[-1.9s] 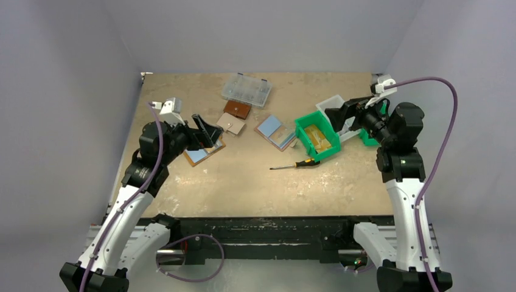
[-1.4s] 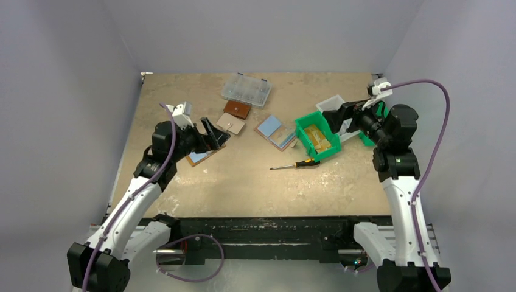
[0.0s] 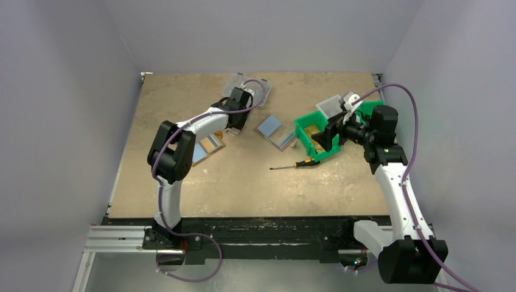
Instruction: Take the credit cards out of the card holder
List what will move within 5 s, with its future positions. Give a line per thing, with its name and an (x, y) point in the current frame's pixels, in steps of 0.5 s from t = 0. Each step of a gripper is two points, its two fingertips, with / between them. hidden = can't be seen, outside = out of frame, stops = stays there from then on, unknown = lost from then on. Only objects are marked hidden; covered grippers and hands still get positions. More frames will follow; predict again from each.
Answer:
beige card holder: (231, 123) hidden (231, 123) (231, 123) hidden hidden (252, 167) (260, 175) (264, 176) (269, 176) (269, 177)
robot's left gripper: (229, 121)/(237, 124) (233, 128)/(241, 131) (232, 128)/(239, 132) (234, 131)/(237, 132) (239, 131)/(239, 131) (247, 148)/(247, 148) (246, 166)/(246, 166) (258, 170)/(258, 170) (275, 162)/(275, 162) (277, 161)/(277, 161) (262, 171)/(262, 171)

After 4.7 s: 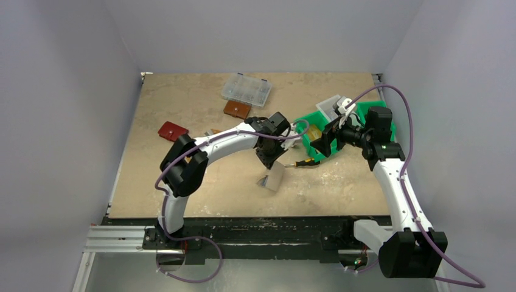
beige card holder: (272, 177) (267, 177) (263, 179) (260, 182) stops
robot's left gripper: (270, 167)/(270, 167) (257, 169)/(257, 169) (248, 172)/(253, 174) (231, 166)/(248, 166) (229, 177)/(243, 171) (229, 179)/(241, 171) (229, 180)/(240, 172) (229, 181)/(240, 172) (229, 182)/(240, 173) (231, 183)/(240, 174) (238, 177)/(241, 165)
robot's right gripper: (311, 142)/(324, 127) (311, 143)/(324, 127) (311, 144)/(324, 128) (298, 155)/(307, 135) (282, 194)/(274, 169) (264, 209)/(256, 189) (258, 197)/(254, 185) (258, 196)/(255, 184) (258, 189)/(257, 187) (257, 181)/(257, 181) (256, 181)/(256, 181)

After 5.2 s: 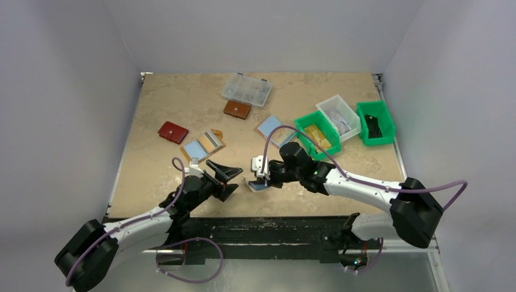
beige card holder: (258, 183) (258, 183) (258, 183) (257, 184) (246, 171) (241, 174) (243, 179) stops
robot's left gripper: (237, 185)/(240, 169) (239, 190)/(244, 173) (249, 183)/(252, 168) (251, 178)/(251, 174) (243, 162)/(247, 160) (237, 165)/(242, 166) (246, 169)/(254, 171) (247, 172)/(262, 174) (234, 176)/(249, 177) (222, 183)/(239, 182) (224, 184)/(240, 183)
robot's right gripper: (256, 180)/(256, 180) (257, 181)/(257, 181) (256, 181)/(256, 181) (257, 185)/(257, 182) (269, 193)/(264, 171) (277, 186)/(273, 163) (280, 188)/(276, 166) (281, 189)/(276, 165) (278, 191)/(274, 169) (255, 184)/(254, 172) (249, 181)/(251, 172)

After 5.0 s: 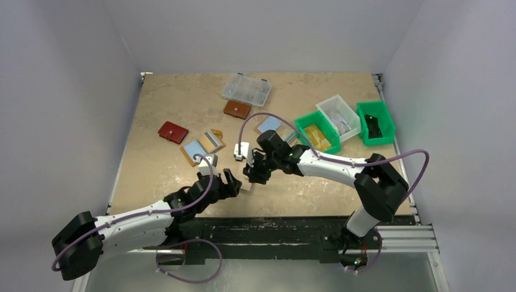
robot's left gripper: (224, 184)/(240, 182) (224, 186)/(235, 183) (228, 186)/(236, 184) (229, 186)/(235, 185) (227, 187)/(239, 183) (234, 190)/(247, 186) (244, 188)/(252, 184) (249, 186)/(250, 186) (247, 183)/(247, 183) (241, 181)/(241, 181) (240, 186)/(240, 186)
robot's right gripper: (249, 182)/(250, 172) (245, 183)/(247, 174) (244, 181)/(246, 174) (244, 176)/(244, 175) (249, 179)/(249, 178) (252, 173)/(252, 172) (252, 175)/(252, 174) (252, 176)/(252, 175) (253, 173)/(252, 172) (259, 169)/(259, 169) (254, 178)/(255, 169)

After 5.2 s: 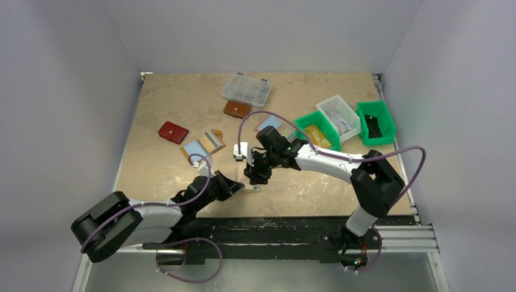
robot's left gripper: (242, 185)/(242, 185) (244, 186)/(244, 186) (244, 186)/(244, 186) (241, 185)/(241, 185) (233, 187)/(241, 182) (230, 184)/(246, 181) (243, 182)/(264, 184) (247, 178)/(268, 183) (248, 180)/(258, 182) (238, 178)/(238, 178) (220, 184)/(222, 184)
robot's right gripper: (250, 183)/(251, 172) (247, 182)/(249, 171) (247, 175)/(247, 175) (253, 174)/(253, 174) (263, 169)/(263, 169) (262, 173)/(262, 173) (262, 174)/(262, 174) (262, 174)/(262, 174) (262, 174)/(262, 174) (263, 174)/(263, 174) (267, 174)/(267, 174)

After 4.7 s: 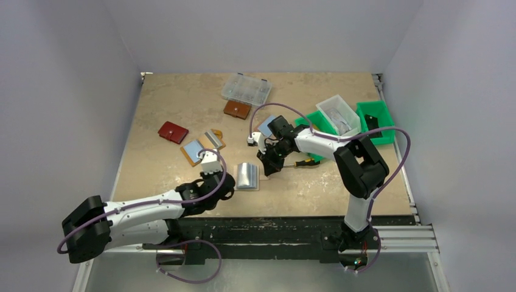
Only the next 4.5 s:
beige card holder: (247, 177) (248, 177) (248, 177) (248, 177) (248, 177) (252, 179) stops
robot's left gripper: (227, 178)/(227, 178) (215, 187)/(224, 185) (225, 175)/(243, 174) (236, 179)/(255, 181) (236, 178)/(255, 181) (246, 178)/(253, 179) (252, 184)/(258, 184) (246, 182)/(252, 182) (229, 185)/(237, 183) (232, 175)/(241, 175)

